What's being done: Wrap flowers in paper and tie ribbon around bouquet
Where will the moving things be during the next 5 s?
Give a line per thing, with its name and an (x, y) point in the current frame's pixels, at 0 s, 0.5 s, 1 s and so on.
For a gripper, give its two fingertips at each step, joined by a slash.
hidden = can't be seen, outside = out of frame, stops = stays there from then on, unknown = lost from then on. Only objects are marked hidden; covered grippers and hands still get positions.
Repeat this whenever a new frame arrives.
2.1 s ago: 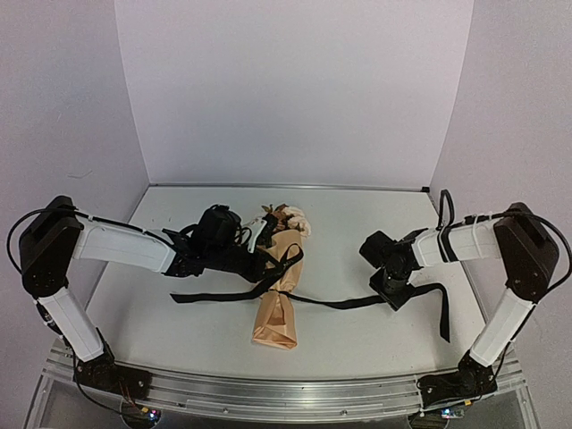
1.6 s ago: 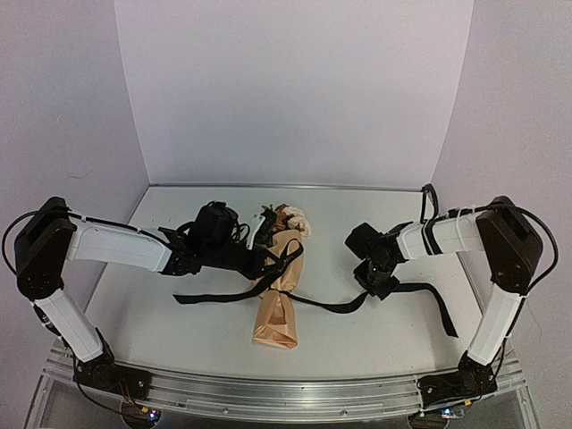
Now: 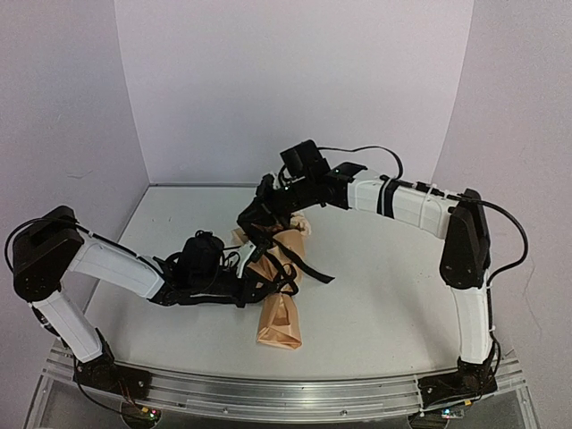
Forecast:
left gripper: (278, 284)/(276, 288) (282, 282)/(280, 286) (284, 280)/(282, 283) (286, 278)/(285, 281) (286, 277)/(284, 281) (286, 278)/(284, 282) (285, 280)/(283, 284) (286, 272)/(281, 283) (272, 241)/(269, 248) (273, 241)/(267, 250) (266, 239)/(261, 246)
right gripper: (244, 228)/(248, 231) (254, 243)/(260, 248) (276, 236)/(298, 246) (299, 256)/(316, 261) (299, 254)/(319, 266) (299, 252)/(318, 268) (300, 251)/(317, 270) (300, 251)/(316, 270) (300, 253)/(313, 270) (300, 254)/(312, 270) (297, 254)/(305, 266)

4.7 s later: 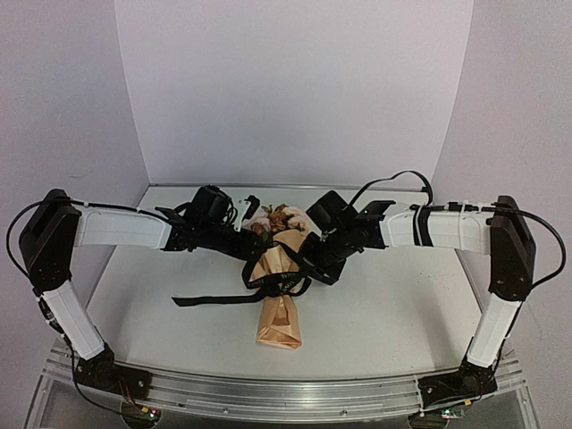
black ribbon: (267, 279) (264, 275) (263, 277) (269, 285) (273, 291) stops
left gripper: (274, 244)/(267, 253) (260, 236)/(256, 242) (270, 257)/(268, 262) (303, 307)/(300, 312) (300, 300)/(297, 309) (281, 262)/(279, 272) (272, 256)/(270, 262) (270, 255)/(268, 262) (271, 255)/(269, 260) (280, 257)/(278, 264) (273, 254)/(271, 261)
right gripper: (300, 254)/(311, 270) (295, 254)/(302, 264) (288, 253)/(292, 257) (282, 250)/(286, 253) (281, 250)/(285, 253) (279, 249)/(283, 252) (275, 248)/(279, 250) (273, 249)/(277, 251) (273, 248)/(277, 250) (273, 248)/(276, 250) (282, 249)/(286, 252)

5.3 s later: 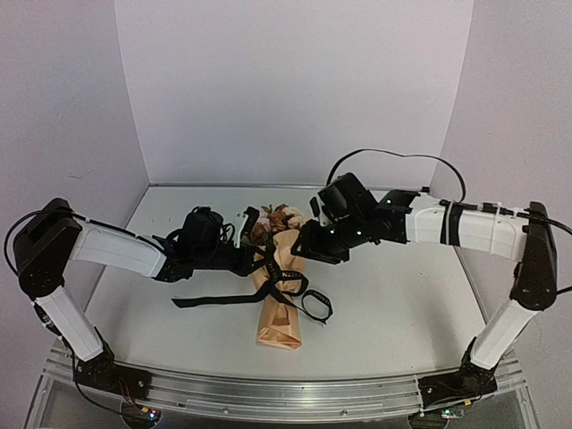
left gripper: (270, 256)/(268, 260) (268, 252)/(267, 257) (268, 251)/(267, 257) (266, 254)/(265, 259) (263, 257)/(262, 262) (260, 269)/(259, 274) (256, 286)/(255, 290) (248, 298)/(247, 302) (252, 273)/(251, 277) (270, 263)/(266, 268) (279, 271)/(273, 276)
right gripper: (291, 251)/(295, 255) (292, 306)/(301, 314) (297, 300)/(305, 311) (293, 297)/(299, 306) (284, 294)/(288, 300) (282, 289)/(285, 293) (284, 284)/(287, 288) stops

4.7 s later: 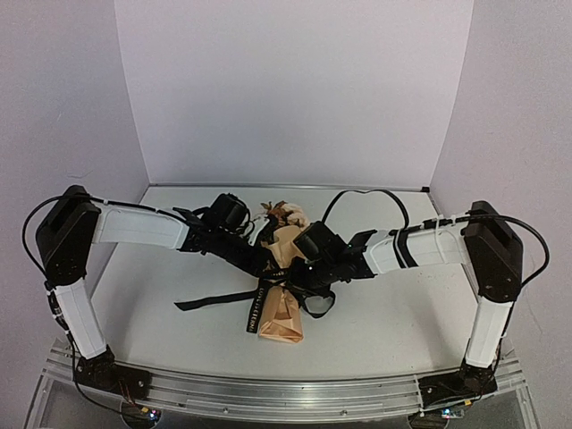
black ribbon: (268, 297) (268, 297) (268, 297) (266, 294) (263, 293) (260, 292) (259, 291) stops
left gripper: (280, 271)/(273, 276) (279, 270)/(274, 275) (278, 270)/(275, 274) (276, 269)/(273, 274) (274, 271)/(271, 277) (272, 273)/(268, 280) (270, 269)/(266, 275) (262, 252)/(260, 256) (254, 245)/(252, 249) (260, 256)/(257, 260) (263, 255)/(260, 259)
right gripper: (285, 282)/(288, 287) (283, 280)/(286, 285) (282, 278)/(284, 283) (278, 274)/(280, 279) (272, 270)/(274, 275) (266, 265)/(268, 271) (263, 263)/(265, 269) (262, 263)/(264, 268) (260, 262)/(262, 267) (260, 261)/(261, 266) (263, 256)/(265, 267)

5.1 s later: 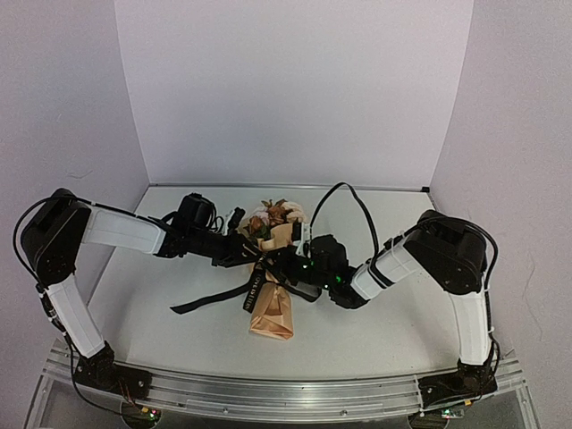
right gripper: (265, 255)/(266, 267) (263, 254)/(266, 267) (261, 251)/(265, 264) (261, 253)/(265, 265) (260, 255)/(265, 266) (260, 256)/(265, 266) (261, 256)/(265, 267) (262, 258)/(265, 268) (262, 260)/(265, 269) (260, 264)/(264, 270) (262, 266)/(266, 274)

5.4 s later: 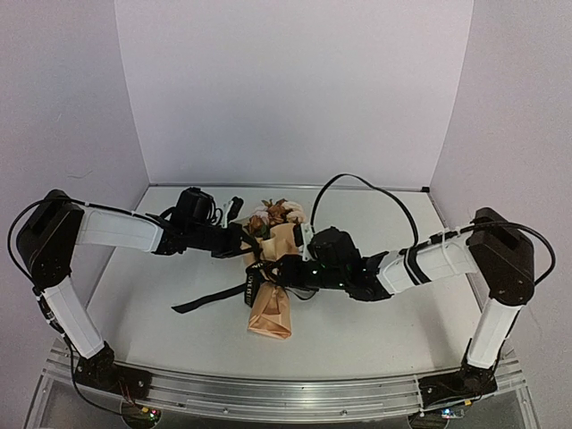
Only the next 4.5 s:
black ribbon: (256, 284) (256, 284) (255, 286) (254, 286) (254, 286) (254, 286) (256, 286) (260, 286) (264, 287) (268, 288)
left gripper: (257, 245)/(255, 250) (260, 246)/(257, 251) (261, 249)/(258, 255) (260, 251)/(258, 256) (259, 252)/(257, 258) (259, 253)/(256, 258) (259, 250)/(256, 255) (258, 248)/(256, 253) (256, 251)/(254, 255) (253, 257)/(250, 261)
right gripper: (263, 268)/(267, 277) (249, 287)/(254, 296) (247, 291)/(254, 303) (244, 293)/(251, 306) (241, 295)/(249, 310) (241, 299)/(248, 311) (250, 299)/(254, 306) (264, 298)/(268, 301) (277, 297)/(281, 301) (289, 296)/(292, 299)

